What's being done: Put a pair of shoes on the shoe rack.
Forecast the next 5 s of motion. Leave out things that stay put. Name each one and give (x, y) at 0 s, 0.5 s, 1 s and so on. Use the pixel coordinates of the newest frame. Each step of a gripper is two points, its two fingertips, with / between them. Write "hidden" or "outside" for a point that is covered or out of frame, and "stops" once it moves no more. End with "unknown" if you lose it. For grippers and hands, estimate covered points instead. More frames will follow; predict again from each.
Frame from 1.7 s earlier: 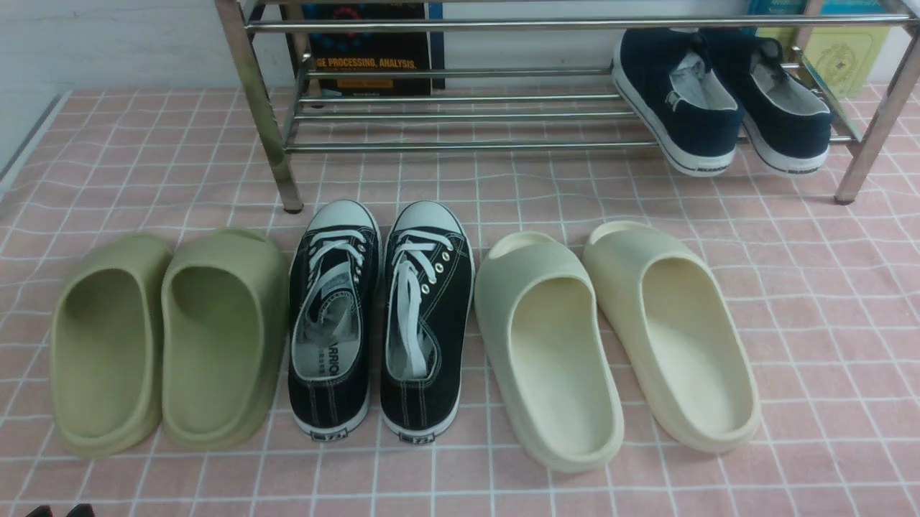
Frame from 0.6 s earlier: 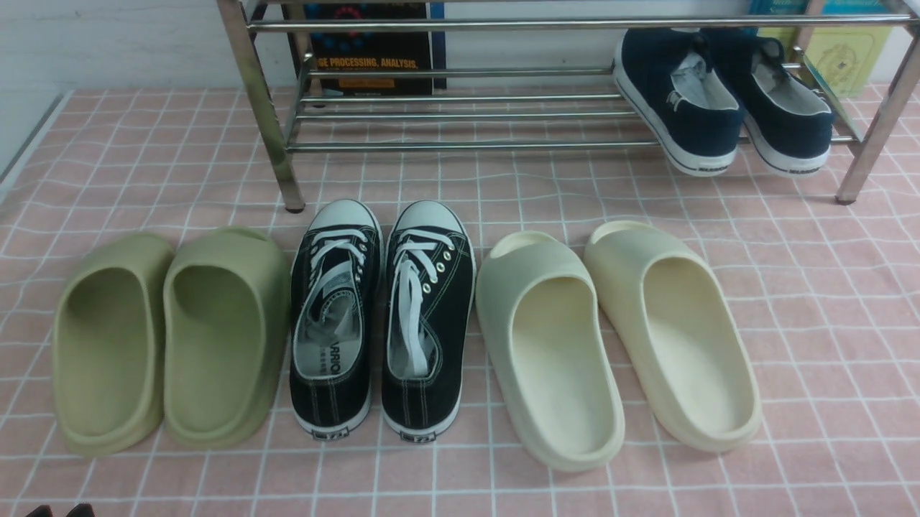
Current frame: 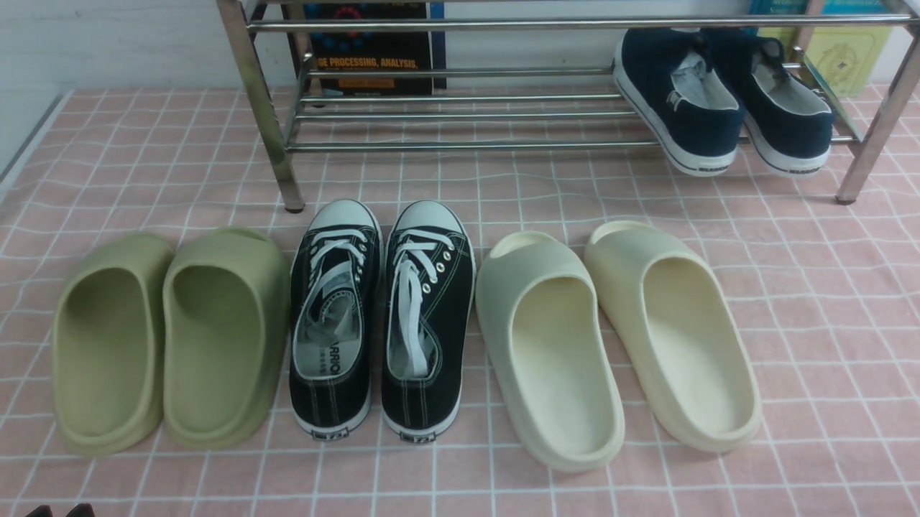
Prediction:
black canvas sneaker: (333, 319) (333, 319) (333, 319) (333, 319) (333, 319) (333, 319) (333, 319) (334, 315) (341, 283) (382, 183) (400, 122)
robot's left gripper: (44, 515)/(82, 516) (41, 512)/(80, 513) outside outside outside (211, 357)/(213, 357) (301, 344)/(340, 347) (307, 351)/(336, 352) (311, 308)/(312, 308) (350, 172)/(351, 172) (392, 130)/(393, 130)

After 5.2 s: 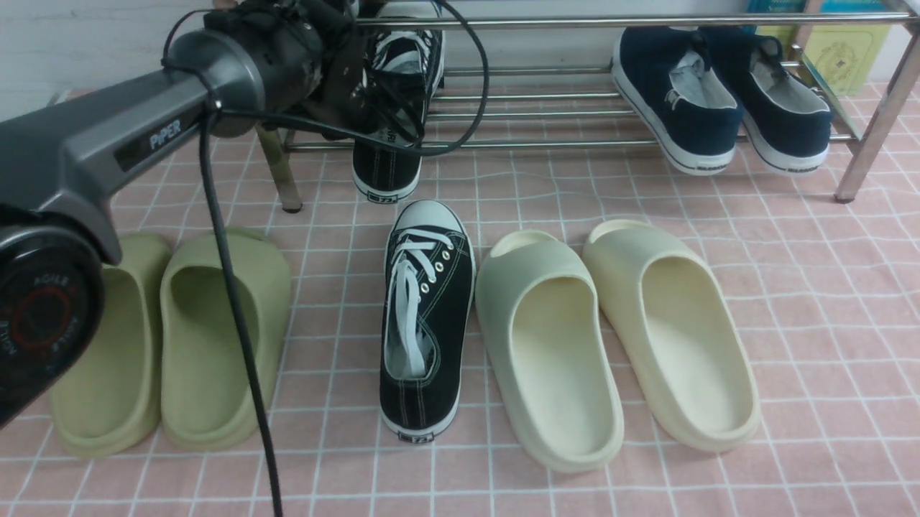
black canvas sneaker: (398, 101) (388, 110) (382, 113) (381, 113) (381, 113) (381, 113) (381, 113) (381, 113) (381, 113) hidden hidden
black canvas sneaker: (425, 320) (425, 320) (425, 320) (425, 320) (425, 320) (421, 321) (418, 322) (424, 322) (425, 322) (449, 274) (485, 205)
robot's left gripper: (388, 118)/(389, 118) (379, 107)/(390, 104) (366, 87)/(400, 82) outside (429, 188)/(434, 189) (411, 317)/(473, 330) (388, 324)/(449, 333) (371, 313)/(427, 325) (399, 344)/(450, 355) (429, 339)/(433, 340) (454, 201)/(458, 201)

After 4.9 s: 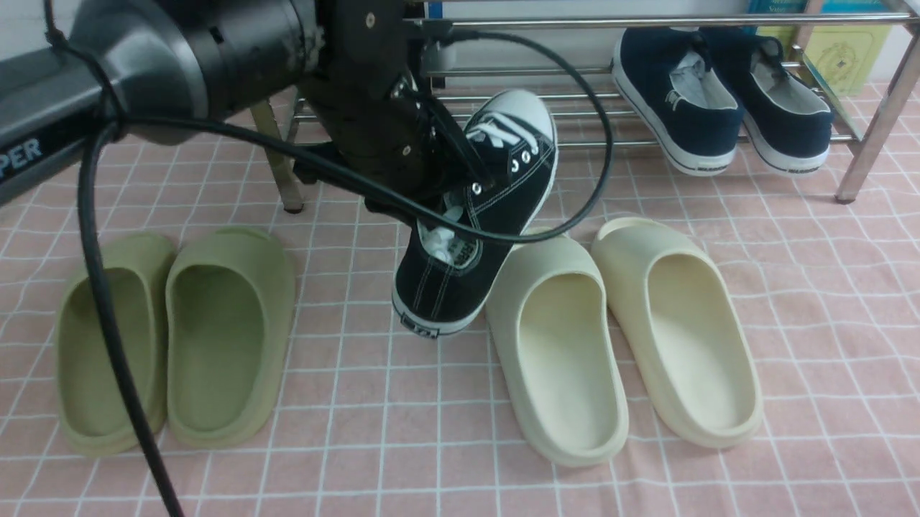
black canvas sneaker: (477, 215) (515, 162) (508, 125) (477, 109) (473, 120) (473, 119) (469, 117) stops
robot's left gripper: (447, 218)/(451, 219) (504, 179)/(507, 178) (495, 137)/(499, 136) (481, 128)/(485, 127) (466, 109)/(501, 99) (512, 168)/(526, 169) (489, 183)/(493, 183) (495, 160)/(499, 161) outside (63, 49)/(71, 49) outside

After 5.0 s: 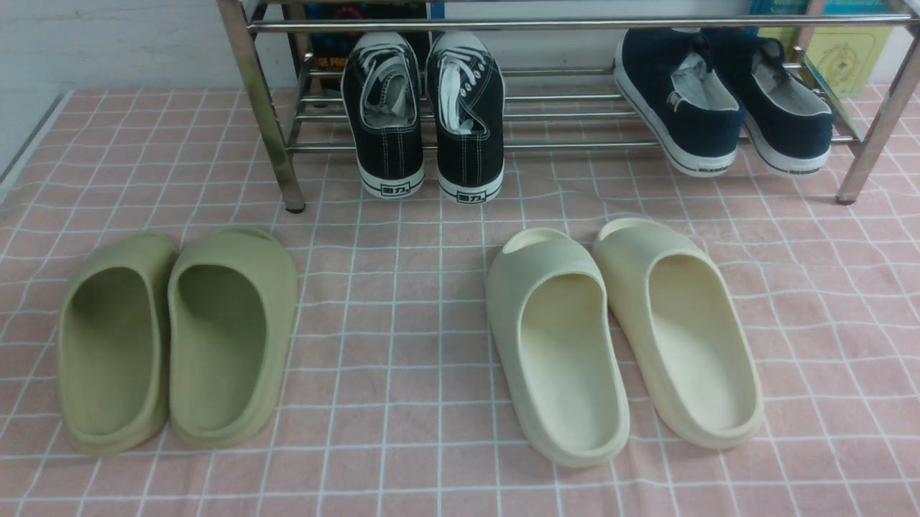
robot's left gripper: outside outside outside (56, 487)/(61, 493) outside outside outside (63, 501)/(78, 505) (63, 500)/(80, 505) outside outside

